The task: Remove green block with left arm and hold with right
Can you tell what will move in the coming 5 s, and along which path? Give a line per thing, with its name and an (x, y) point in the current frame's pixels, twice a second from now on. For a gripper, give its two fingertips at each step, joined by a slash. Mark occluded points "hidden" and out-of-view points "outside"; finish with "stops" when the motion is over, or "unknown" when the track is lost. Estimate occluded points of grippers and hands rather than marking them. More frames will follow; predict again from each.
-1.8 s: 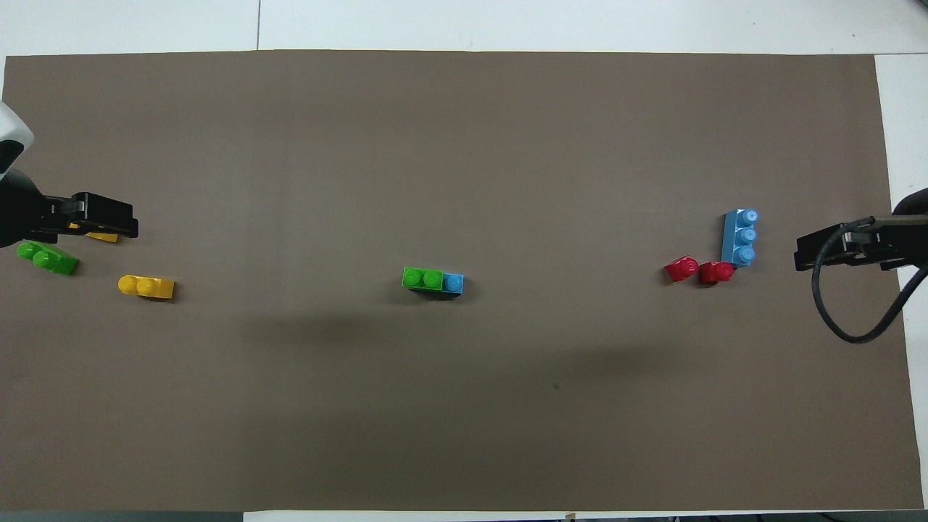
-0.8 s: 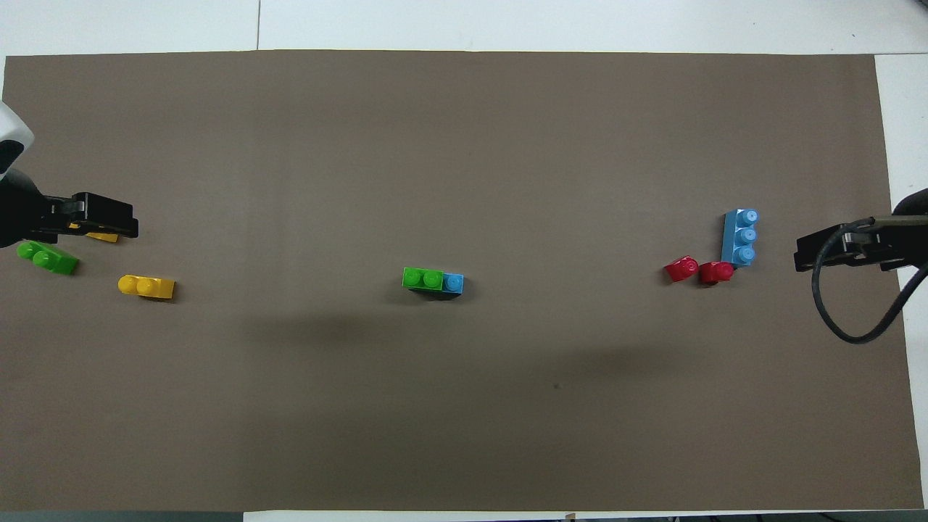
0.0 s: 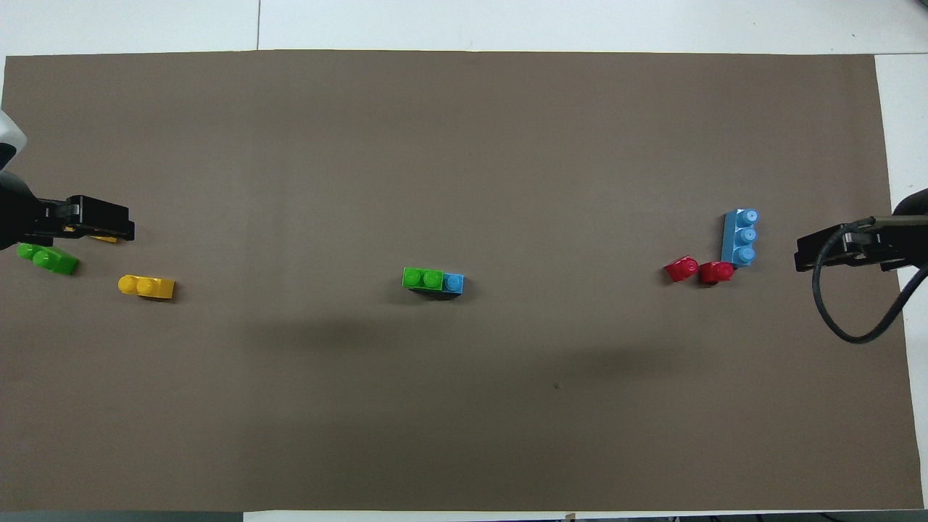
robot's left gripper: (125, 229)/(48, 235) (128, 229)/(51, 237) (137, 222)/(62, 245) (188, 222)/(123, 267) (252, 231)/(214, 297) (307, 237)/(291, 307) (359, 248)/(350, 314) (386, 248)/(379, 310) (398, 239)/(397, 297) stops
robot's right gripper: (882, 261)/(802, 261) (882, 261)/(802, 261) (882, 261)/(802, 261) (882, 260)/(802, 261) (881, 252)/(801, 251) (840, 262)/(772, 225) (728, 276)/(696, 210) (639, 267)/(626, 200) (582, 265)/(579, 202) (510, 279)/(515, 220) (480, 293)/(487, 237)

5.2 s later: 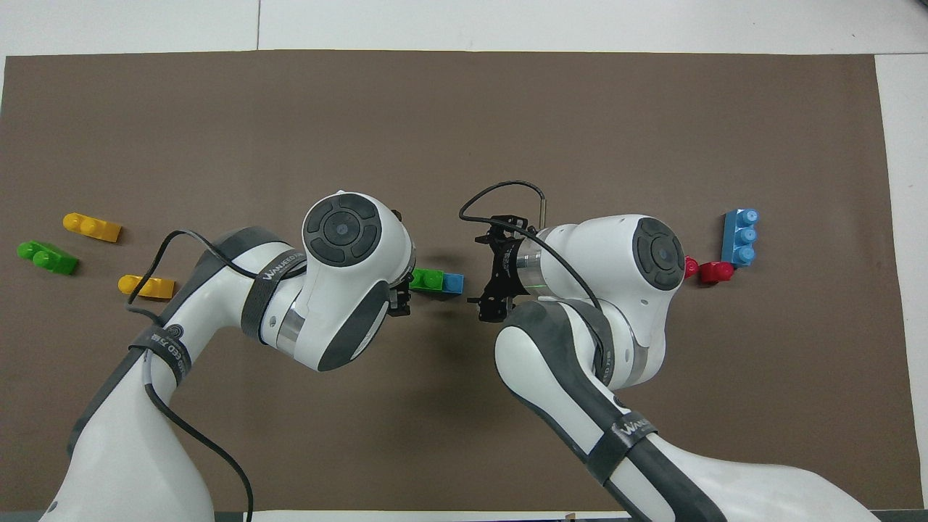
green block: (423, 278) (423, 278) (423, 278) (423, 278) (423, 278) (423, 276) (422, 277) (424, 273) (416, 262) (381, 253) (335, 238)
long blue block: (435, 283) (435, 283) (435, 283) (435, 283) (435, 283) (435, 280) (434, 281) (436, 278) (437, 277) (453, 262) (506, 240)
robot's left gripper: (398, 239)/(403, 292) (406, 243)/(412, 296) (407, 243)/(413, 295) (407, 243)/(413, 295) (406, 244)/(413, 296) (407, 243)/(413, 295) (409, 252)/(413, 286) (411, 260)/(413, 282) (405, 251)/(407, 271) (372, 242)/(373, 265) (306, 221)/(304, 243)
robot's right gripper: (474, 297)/(481, 242) (469, 300)/(475, 248) (453, 306)/(460, 255) (449, 309)/(456, 259) (450, 303)/(456, 266) (449, 292)/(453, 274) (448, 292)/(452, 274) (451, 288)/(454, 270) (451, 287)/(455, 269) (466, 273)/(468, 255) (544, 243)/(542, 224)

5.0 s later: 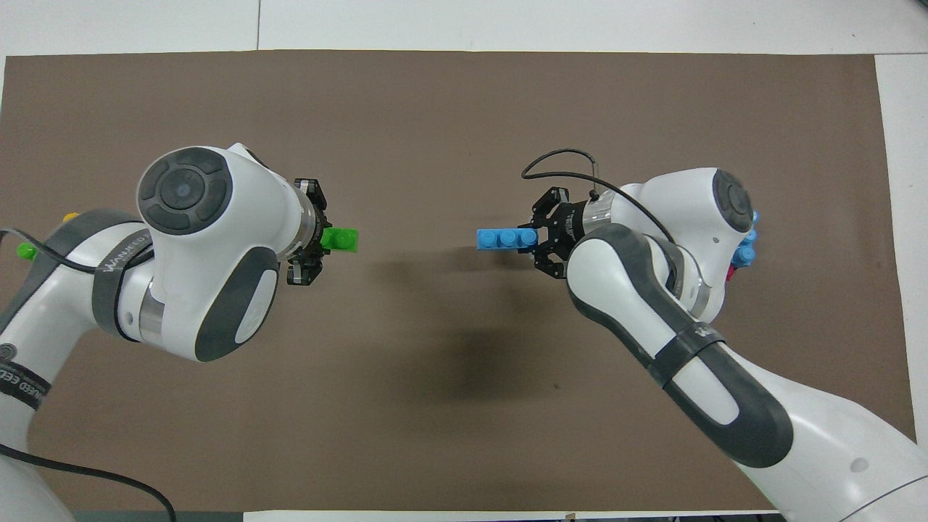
green block: (334, 238) (262, 232) (210, 229) (181, 226) (180, 222) (181, 217) stops
long blue block: (508, 239) (588, 220) (630, 216) (657, 213) (666, 212) stops
robot's left gripper: (303, 220)/(301, 242) (231, 217)/(225, 237) (188, 215)/(179, 234) (181, 208)/(171, 225) (181, 203)/(170, 219) (178, 199)/(168, 214) (174, 197)/(162, 214) (176, 181)/(146, 221) (154, 168)/(119, 210) (151, 169)/(99, 204) (136, 196)/(67, 217)
robot's right gripper: (548, 242)/(546, 223) (620, 227)/(617, 207) (653, 222)/(649, 204) (674, 220)/(671, 202) (677, 218)/(674, 200) (682, 218)/(679, 200) (681, 219)/(679, 201) (691, 231)/(684, 187) (730, 228)/(715, 175) (807, 231)/(764, 184) (860, 228)/(789, 209)

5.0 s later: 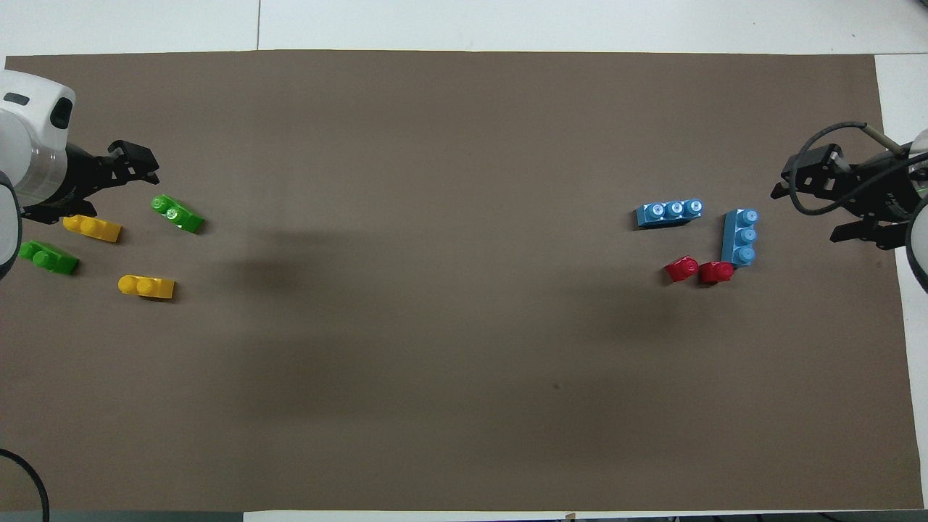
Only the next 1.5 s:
robot's left gripper: (139, 192)/(71, 214) (117, 236)/(38, 248) (122, 254)/(41, 262) (111, 248)/(29, 255)
robot's right gripper: (857, 228)/(787, 206) (886, 228)/(807, 218) stops

